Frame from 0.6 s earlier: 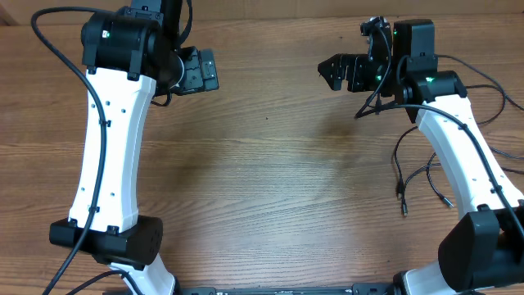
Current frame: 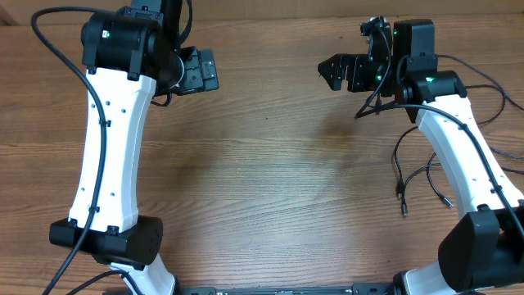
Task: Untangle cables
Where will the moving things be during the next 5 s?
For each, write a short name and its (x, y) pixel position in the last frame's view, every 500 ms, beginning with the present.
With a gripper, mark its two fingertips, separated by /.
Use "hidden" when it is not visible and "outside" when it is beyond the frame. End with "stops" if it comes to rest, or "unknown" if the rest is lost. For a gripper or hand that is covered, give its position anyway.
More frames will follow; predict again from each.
robot's left gripper: (162, 91)/(210, 81) (162, 91)/(210, 81) (162, 91)/(210, 81) (160, 90)/(209, 80) (150, 90)/(202, 79) (153, 91)/(205, 80) (179, 91)/(233, 87) (182, 95)/(232, 91) (154, 113)/(200, 110) (144, 141)/(189, 145) (141, 159)/(185, 160)

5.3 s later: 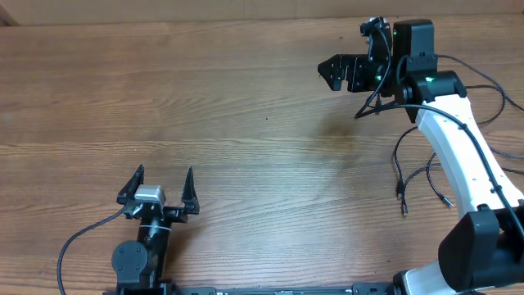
robot's right gripper: (322, 68)/(355, 66) (322, 68)/(355, 66) (322, 68)/(355, 66) (322, 68)/(355, 66) (326, 68)/(361, 67) (324, 97)/(359, 96) (334, 119)/(370, 113) (343, 138)/(382, 125) (352, 158)/(392, 144) (351, 167)/(390, 155) (356, 173)/(396, 164)

